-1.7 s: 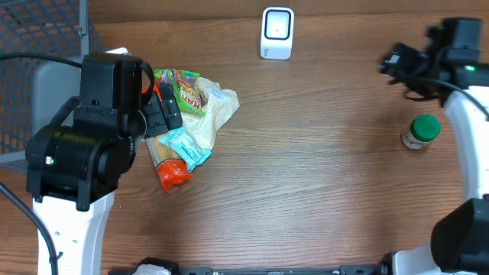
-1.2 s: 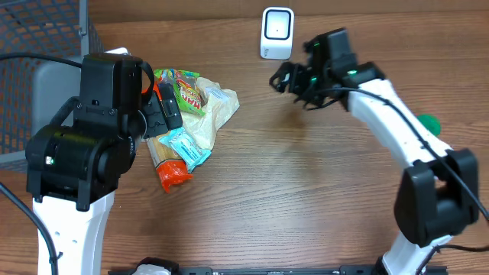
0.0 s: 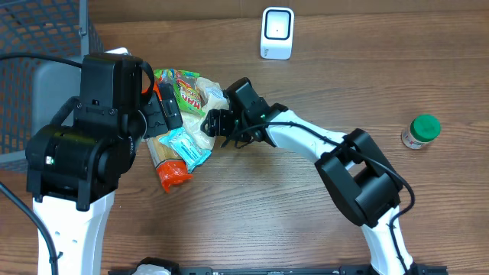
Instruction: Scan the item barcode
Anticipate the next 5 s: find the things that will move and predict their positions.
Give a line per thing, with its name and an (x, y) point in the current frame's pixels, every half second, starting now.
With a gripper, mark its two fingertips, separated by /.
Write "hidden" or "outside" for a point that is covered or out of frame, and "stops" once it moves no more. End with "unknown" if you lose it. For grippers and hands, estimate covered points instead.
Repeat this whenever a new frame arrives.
cream plastic pouch: (209, 112) (207, 114) (208, 117) (226, 128) (247, 143) (257, 141) (257, 141) (253, 146) (254, 151) (260, 154) (263, 156)
green Haribo candy bag: (182, 92) (183, 91) (185, 90) (193, 92) stops
robot's right gripper: (204, 131)/(227, 133) (199, 134)/(209, 135) (213, 138)/(214, 138) (238, 136)/(238, 136) (266, 157)/(273, 155) (279, 133)/(280, 133) (267, 121)/(267, 121) (258, 138)/(258, 138) (260, 154)/(264, 156) (265, 132)/(275, 134) (280, 132)/(297, 136)

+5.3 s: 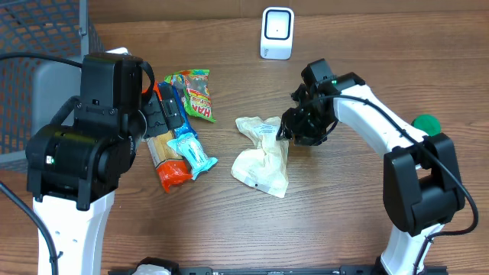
cream plastic pouch: (263, 156) (263, 156) (258, 156) (266, 156) (289, 156) (295, 157) (295, 157) (295, 157) (295, 155) (298, 139) (295, 129)
robot's right gripper: (280, 144)/(297, 146) (279, 152)/(292, 153) (277, 153)/(282, 154) (295, 149)/(295, 149) (312, 140)/(312, 140) (308, 135)/(324, 132) (306, 146)/(334, 148) (298, 158)/(324, 160) (303, 161)/(310, 161) (311, 150)/(317, 150) (312, 140)/(316, 139)

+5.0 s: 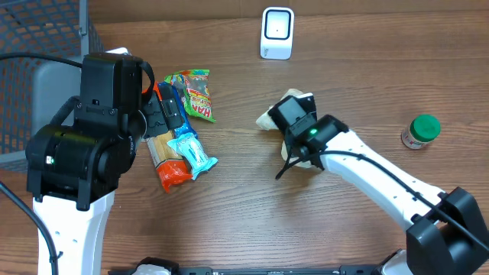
cream plastic pouch: (294, 128) (303, 107) (319, 90) (289, 98) (290, 102) (309, 113) (309, 140) (313, 152) stops
robot's left gripper: (114, 114)/(165, 99) (114, 114)/(165, 99) (114, 114)/(165, 99) (114, 114)/(165, 99) (114, 114)/(165, 99) (114, 114)/(165, 99) (114, 114)/(165, 99) (114, 114)/(165, 99) (114, 114)/(165, 99) (158, 89)/(201, 74) (214, 88)/(239, 81)
robot's right gripper: (311, 139)/(316, 138) (322, 120)/(326, 119) (333, 98)/(336, 96) (303, 106)/(305, 104) (305, 111)/(306, 109) (326, 121)/(327, 120) (311, 134)/(325, 128) (280, 143)/(309, 129) (335, 123)/(375, 125) (333, 138)/(372, 140) (328, 154)/(360, 154)

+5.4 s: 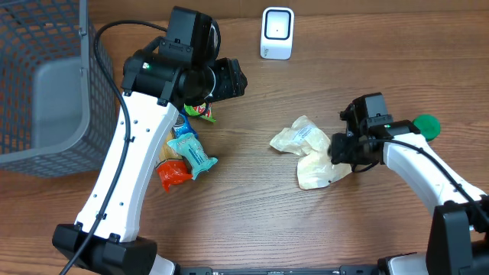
cream plastic pouch: (313, 154) (326, 146) (326, 143) (308, 146) (289, 149) (279, 154) (282, 160) (285, 163) (289, 167) (292, 169) (294, 169)
robot's left gripper: (215, 89)/(241, 82) (214, 89)/(241, 81) (209, 87)/(239, 78) (208, 87)/(238, 79) (202, 86)/(234, 77) (200, 86)/(232, 76) (195, 84)/(226, 73) (161, 83)/(190, 68) stops
robot's right gripper: (333, 158)/(346, 158) (343, 151)/(343, 151) (329, 134)/(329, 134) (316, 147)/(316, 147) (288, 149)/(288, 149) (284, 157)/(292, 151) (276, 162)/(294, 154) (256, 183)/(286, 176) (262, 186)/(290, 180) (273, 165)/(295, 152) (280, 168)/(299, 150)

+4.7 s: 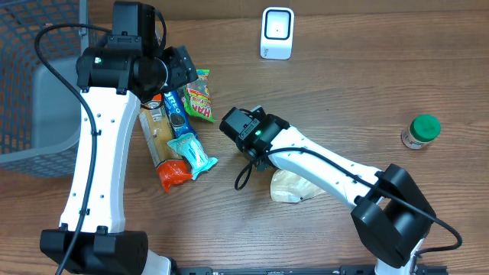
cream plastic pouch: (292, 169) (294, 168) (293, 162) (289, 165) (262, 159) (272, 145) (278, 130) stops
robot's right gripper: (271, 157)/(292, 142) (288, 163)/(306, 146) (288, 152)/(300, 141) (297, 150)/(297, 150) (271, 148)/(271, 148) (289, 128)/(289, 128) (286, 119)/(286, 119) (287, 121)/(287, 121) stops

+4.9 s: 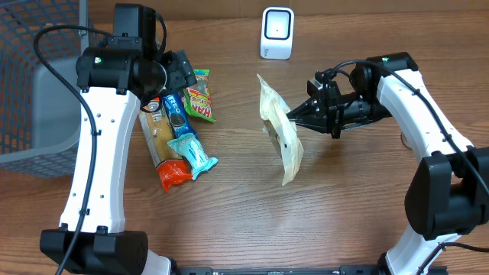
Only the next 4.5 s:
cream plastic pouch: (281, 129) (278, 131) (260, 153) (264, 168) (265, 174) (265, 174) (270, 172) (296, 162) (322, 151) (313, 134)
robot's left gripper: (156, 91)/(188, 75) (156, 91)/(188, 76) (156, 93)/(188, 77) (156, 94)/(188, 79) (162, 104)/(189, 91) (191, 119)/(212, 112) (198, 115)/(221, 110) (198, 114)/(222, 109) (199, 109)/(225, 102) (196, 103)/(223, 95)
robot's right gripper: (287, 123)/(287, 123) (287, 125)/(287, 125) (266, 139)/(266, 138) (282, 141)/(288, 143) (277, 155)/(291, 155) (284, 174)/(298, 173) (280, 180)/(292, 179) (289, 177)/(289, 177) (339, 146)/(339, 146) (314, 132)/(314, 132)

